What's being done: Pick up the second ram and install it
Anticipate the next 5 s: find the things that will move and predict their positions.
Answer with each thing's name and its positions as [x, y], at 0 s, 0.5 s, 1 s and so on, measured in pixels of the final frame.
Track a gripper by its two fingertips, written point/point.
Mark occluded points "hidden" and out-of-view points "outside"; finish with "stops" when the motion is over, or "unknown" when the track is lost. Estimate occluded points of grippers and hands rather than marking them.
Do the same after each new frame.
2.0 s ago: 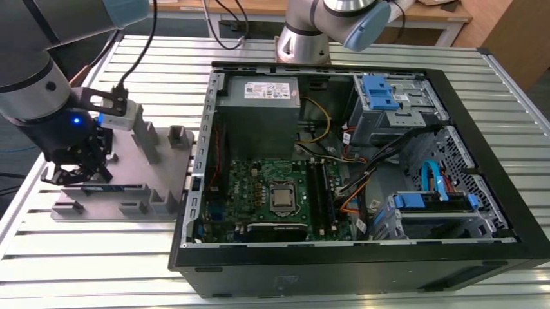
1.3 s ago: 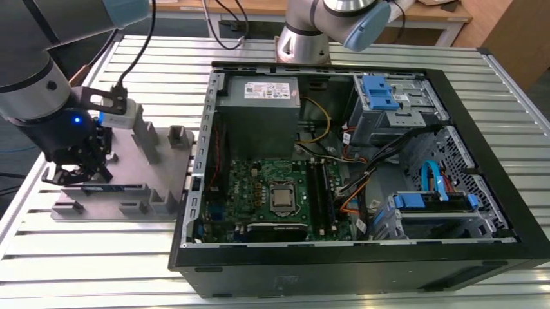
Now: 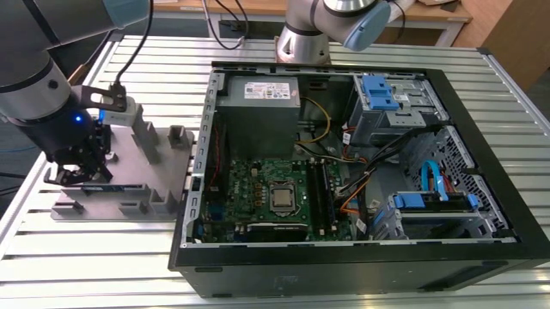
gripper: [105, 179]/[105, 179] [105, 179]/[105, 179] [105, 179]/[105, 179] [105, 179]/[105, 179] [105, 178]/[104, 180] [107, 174]/[102, 184] [108, 173]/[102, 186] [110, 175]/[104, 188] [109, 178]/[103, 190] stops

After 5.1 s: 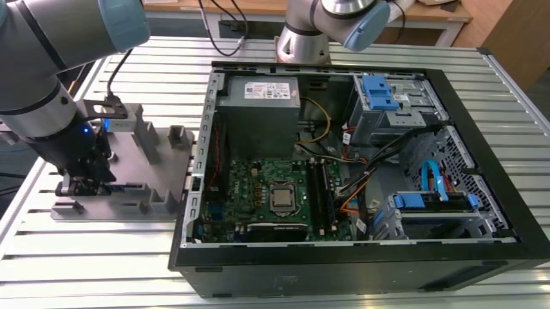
green RAM stick: [104, 189] [104, 189] [104, 188] [104, 187] [104, 187] [104, 187] [102, 185] [100, 182] [99, 180] stops
gripper: [109, 181]/[105, 194] [109, 182]/[105, 193] [107, 186]/[107, 189] [107, 187]/[107, 189] [107, 187]/[107, 189] [107, 187]/[107, 189] [106, 185]/[105, 186] [103, 181]/[102, 183] [102, 179]/[101, 181] stops

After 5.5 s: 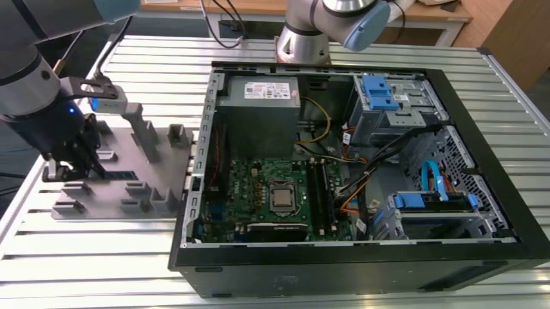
green RAM stick: [95, 176] [95, 175] [94, 174] [93, 173] [93, 172] [92, 171] [91, 169] [90, 168] stops
gripper: [98, 175]/[98, 177] [98, 174]/[97, 176] [97, 173]/[96, 175] [96, 172]/[95, 174] [96, 171]/[95, 173] [95, 170]/[94, 172] [94, 169]/[93, 171] [92, 167]/[92, 169] stops

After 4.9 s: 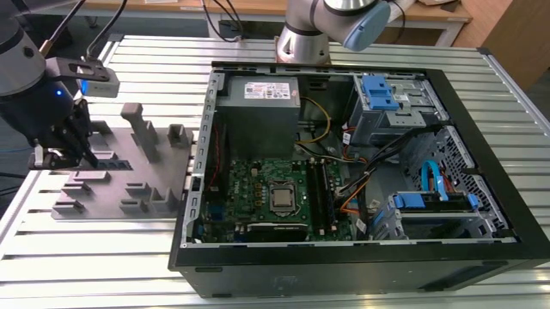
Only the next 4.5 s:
green RAM stick: [88, 165] [87, 163] [86, 162] [84, 160] [82, 158] [81, 156] [80, 155] [79, 153] stops
gripper: [91, 165]/[90, 167] [90, 163]/[89, 165] [88, 162]/[88, 164] [87, 160]/[86, 162] [85, 158]/[84, 160] [84, 156]/[83, 158] [83, 154]/[82, 156] [81, 153]/[81, 155] [80, 151]/[79, 153] [79, 149]/[78, 151]

